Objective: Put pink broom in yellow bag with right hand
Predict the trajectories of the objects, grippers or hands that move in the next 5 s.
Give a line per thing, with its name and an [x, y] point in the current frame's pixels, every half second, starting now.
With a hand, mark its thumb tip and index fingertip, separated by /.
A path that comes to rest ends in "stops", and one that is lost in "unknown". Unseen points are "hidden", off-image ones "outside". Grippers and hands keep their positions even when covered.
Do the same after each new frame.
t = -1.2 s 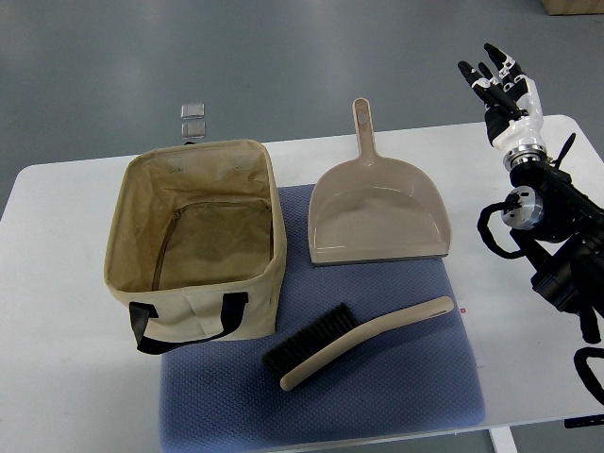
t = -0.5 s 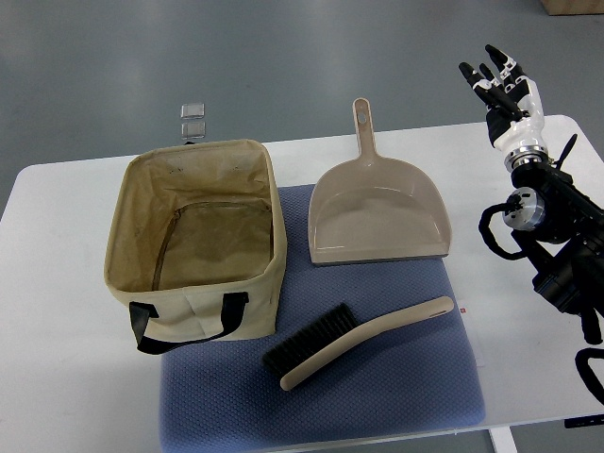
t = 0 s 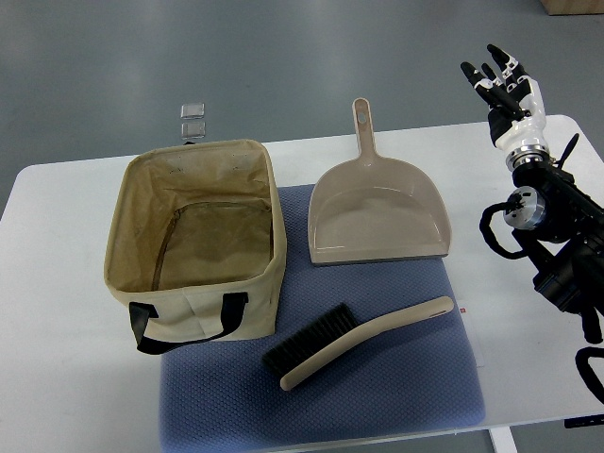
pink hand broom with black bristles: [352, 340] [352, 340] [352, 340] [352, 340] [352, 340] [352, 340] [351, 339] [350, 340] [353, 340] [371, 293] [395, 214]
white and black robot hand: [462, 64]/[489, 46] [439, 130]/[443, 105] [415, 195]/[396, 163] [410, 259]/[374, 227] [431, 320]/[388, 298] [423, 330]/[382, 309] [413, 328]/[380, 311] [405, 319]/[381, 308] [403, 305]/[383, 297] [425, 254]/[405, 247] [456, 182]/[435, 172]

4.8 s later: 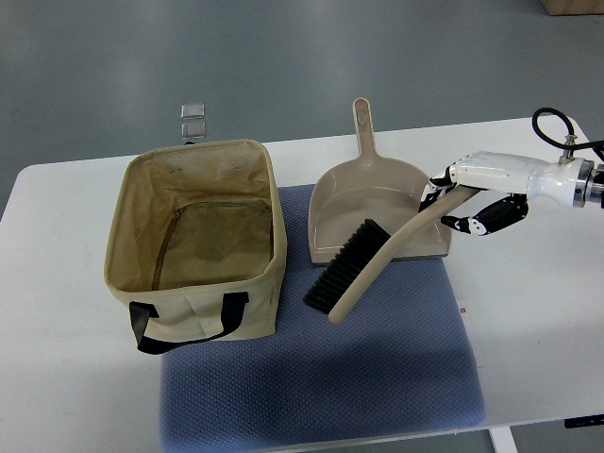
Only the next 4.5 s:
pink hand broom with black bristles: [382, 254] [415, 152] [349, 153] [283, 154] [217, 156] [208, 193] [214, 211] [221, 213] stops
white and black robot hand: [442, 220]/[421, 210] [478, 122]/[457, 110] [412, 121]/[391, 109] [346, 120]/[326, 109] [279, 119]/[261, 108] [291, 141]/[267, 121] [306, 116]/[286, 81] [369, 59]/[379, 8] [450, 53]/[475, 24] [465, 92]/[490, 69]

